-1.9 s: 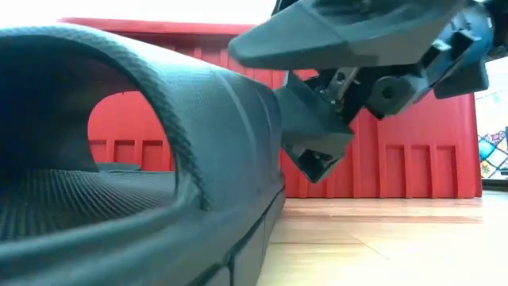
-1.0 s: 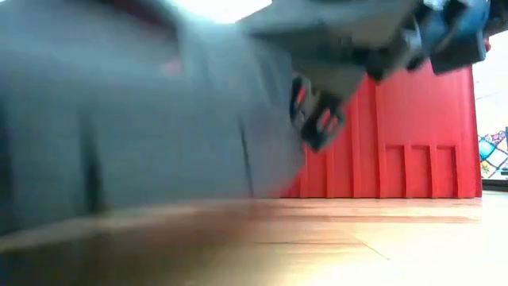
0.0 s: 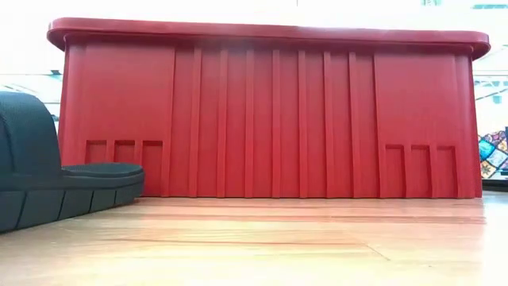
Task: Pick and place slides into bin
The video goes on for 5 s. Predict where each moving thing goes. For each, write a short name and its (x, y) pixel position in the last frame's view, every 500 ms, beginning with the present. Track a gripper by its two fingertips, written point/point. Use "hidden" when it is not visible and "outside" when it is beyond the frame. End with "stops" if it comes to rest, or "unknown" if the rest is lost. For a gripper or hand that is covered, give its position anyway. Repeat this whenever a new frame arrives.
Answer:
right gripper: outside (337, 3)/(343, 8) (345, 25)/(351, 30) (356, 54)/(362, 58) (354, 69)/(361, 73) (337, 71)/(344, 75) (333, 70)/(344, 75) (328, 68)/(345, 75) (323, 66)/(348, 75) (320, 59)/(349, 69) (330, 27)/(361, 38)

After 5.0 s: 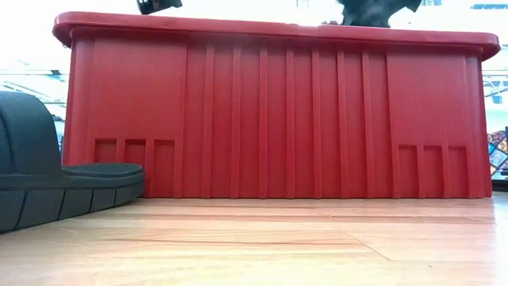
black slide sandal: (52, 167) (52, 167) (52, 167) (52, 167) (49, 167) (42, 166) (40, 165) (39, 164) (31, 149) (22, 104) (12, 76)
left gripper: outside outside (71, 22)/(57, 0) (51, 80)/(31, 55) (35, 114)/(15, 89) (27, 112)/(12, 92) (24, 108)/(13, 93) (21, 107)/(11, 93) (12, 102)/(2, 87) outside outside

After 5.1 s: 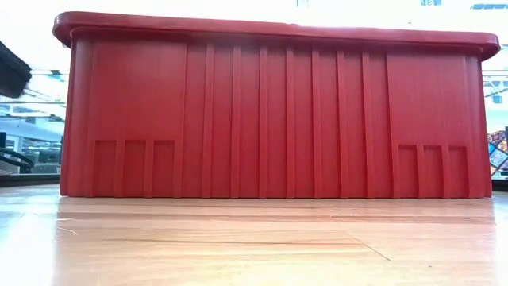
black slide sandal: (9, 71) hidden hidden hidden (216, 11) (194, 17) hidden hidden hidden hidden hidden
left gripper: outside outside outside outside (216, 3)/(208, 0) (208, 28)/(199, 24) (226, 57)/(216, 53) (233, 70)/(222, 66) (233, 77)/(218, 71) (242, 70)/(214, 70) (238, 41)/(203, 46)

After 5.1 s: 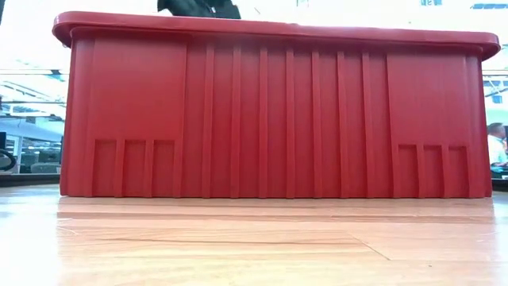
left gripper: (237, 35)/(200, 40) outside outside (119, 3)/(107, 0) (114, 17)/(102, 11) (106, 40)/(94, 29) (106, 59)/(93, 44) (107, 64)/(91, 49) (104, 64)/(86, 47) (100, 65)/(83, 45) (100, 65)/(80, 43)
right gripper: outside outside outside (425, 0)/(418, 25) (429, 3)/(420, 28) (437, 8)/(423, 32) (450, 31)/(432, 46) (463, 48)/(445, 57) (471, 50)/(455, 60) (479, 52)/(462, 63) (485, 53)/(467, 68)

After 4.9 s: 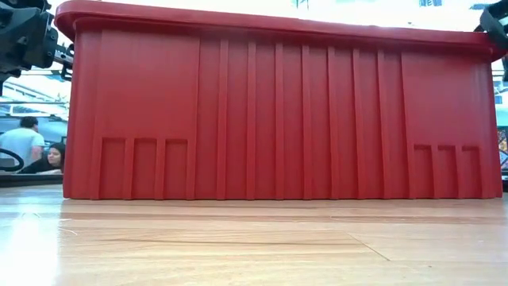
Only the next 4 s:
left gripper: (100, 65)/(83, 45) (99, 66)/(70, 38) (98, 67)/(57, 32) stops
right gripper: (486, 52)/(467, 67) (480, 54)/(467, 71) (475, 56)/(467, 76) stops

